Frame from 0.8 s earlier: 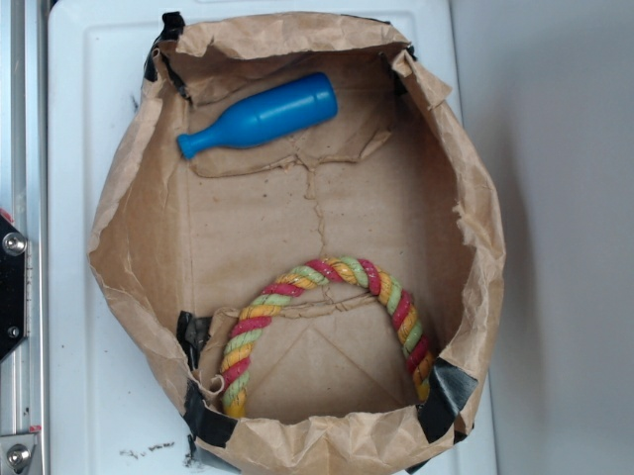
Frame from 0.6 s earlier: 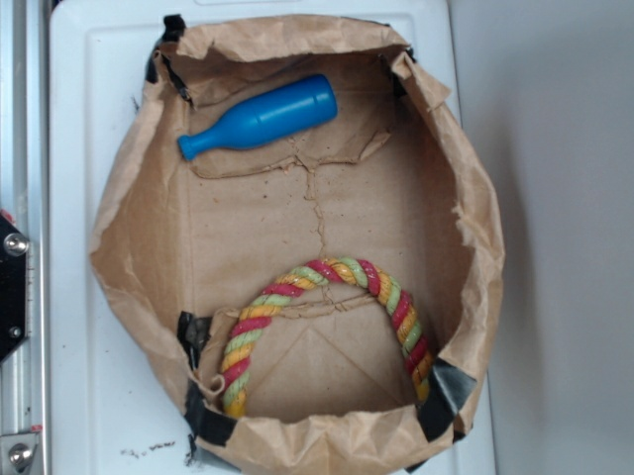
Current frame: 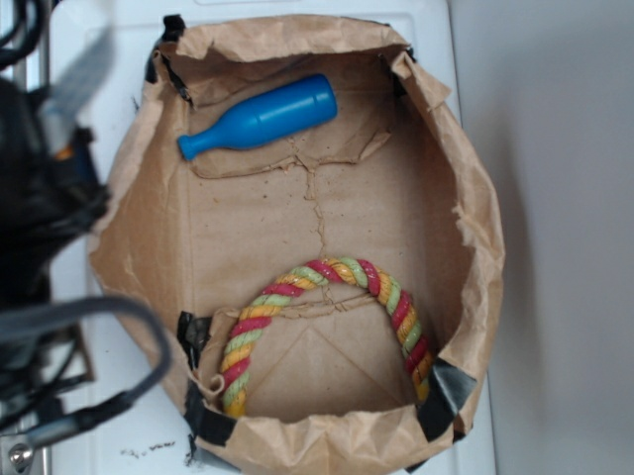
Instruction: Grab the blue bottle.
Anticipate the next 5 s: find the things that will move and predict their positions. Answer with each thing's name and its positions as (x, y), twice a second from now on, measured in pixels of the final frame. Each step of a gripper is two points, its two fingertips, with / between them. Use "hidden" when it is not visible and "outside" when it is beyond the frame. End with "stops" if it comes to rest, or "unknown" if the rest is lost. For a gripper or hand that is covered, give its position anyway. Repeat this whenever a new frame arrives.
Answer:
blue plastic bottle: (263, 116) (263, 116) (263, 116) (263, 116) (263, 116) (263, 116) (263, 116) (265, 121) (267, 145) (253, 161) (216, 169)
black robot gripper: outside (309, 280)/(285, 178) (304, 274)/(289, 173) (305, 270)/(289, 169) (308, 247)/(289, 149) (311, 224)/(289, 129) (321, 193)/(295, 99) (317, 181)/(293, 89) (305, 192)/(288, 113) (283, 205)/(268, 130) (247, 216)/(230, 136)

